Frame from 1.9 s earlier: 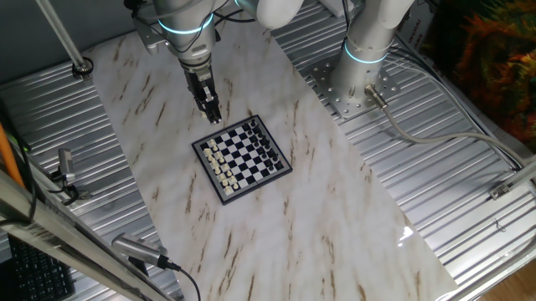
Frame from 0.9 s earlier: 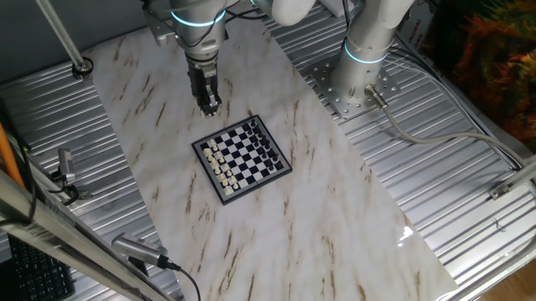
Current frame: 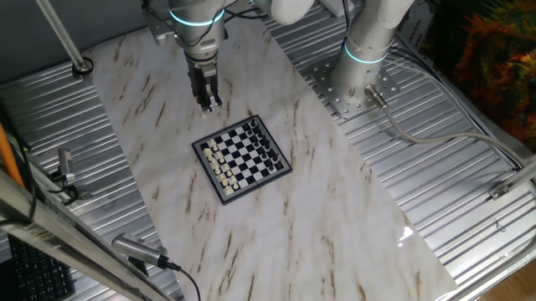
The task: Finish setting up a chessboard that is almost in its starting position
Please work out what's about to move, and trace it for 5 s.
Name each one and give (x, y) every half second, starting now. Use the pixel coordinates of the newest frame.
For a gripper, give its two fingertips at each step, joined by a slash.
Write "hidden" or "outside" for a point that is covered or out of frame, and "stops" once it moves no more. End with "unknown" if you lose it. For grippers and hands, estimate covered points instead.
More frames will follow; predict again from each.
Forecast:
gripper: (206, 112)/(206, 112) (207, 111)/(207, 111) (207, 112)/(207, 112) (204, 107)/(204, 107) (208, 102)/(208, 102) (204, 106)/(204, 106) (201, 101)/(201, 101) (200, 103)/(200, 103) (200, 105)/(200, 105) stops

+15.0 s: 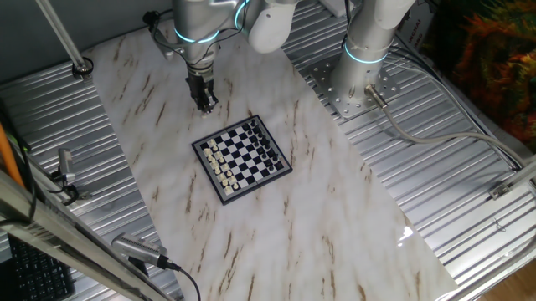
white chess rook: (204, 114) (204, 114) (204, 114) (203, 113) (203, 112) (201, 112) (195, 114) (190, 116) (192, 122) (193, 127) (195, 132)
gripper: (205, 114)/(201, 110) (204, 113)/(202, 111) (203, 113)/(202, 111) (203, 112)/(202, 111) (203, 111)/(202, 109) (202, 110)/(201, 108) (197, 110)/(196, 108) (191, 115)/(190, 114) (192, 121)/(191, 119) (193, 125)/(191, 124) (196, 131)/(194, 130)

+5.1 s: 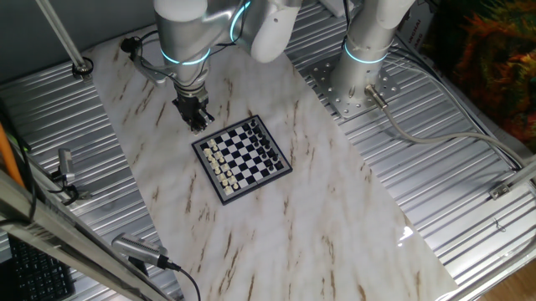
white chess rook: (196, 133) (198, 136) (199, 138) (200, 139) (201, 141) (202, 142) stops
gripper: (197, 131)/(195, 130) (199, 135)/(197, 134) (200, 137)/(198, 136) (200, 138)/(199, 137) (201, 140)/(200, 139) stops

